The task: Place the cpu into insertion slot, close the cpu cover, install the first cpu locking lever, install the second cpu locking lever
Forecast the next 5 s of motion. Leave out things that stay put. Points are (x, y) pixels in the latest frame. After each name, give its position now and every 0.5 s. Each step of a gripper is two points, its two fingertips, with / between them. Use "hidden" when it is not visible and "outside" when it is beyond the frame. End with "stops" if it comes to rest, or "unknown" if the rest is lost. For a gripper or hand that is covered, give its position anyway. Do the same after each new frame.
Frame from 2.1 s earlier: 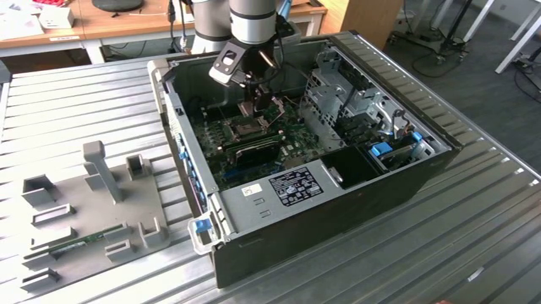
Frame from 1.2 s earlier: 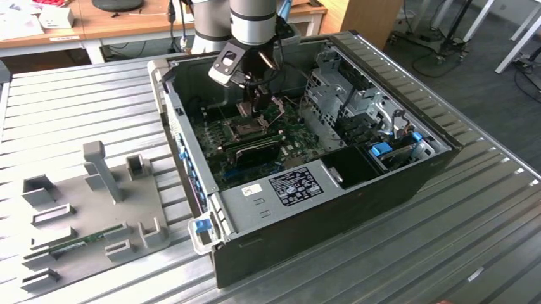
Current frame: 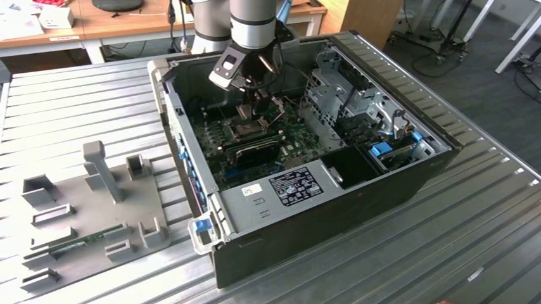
square CPU chip: (247, 111) (247, 114) (247, 116) (247, 117) (246, 119) (246, 120) stops
gripper: (257, 118)/(250, 105) (257, 120)/(250, 108) (257, 122)/(249, 110) (257, 124)/(249, 111) (256, 125)/(249, 112) (256, 126)/(248, 113) stops

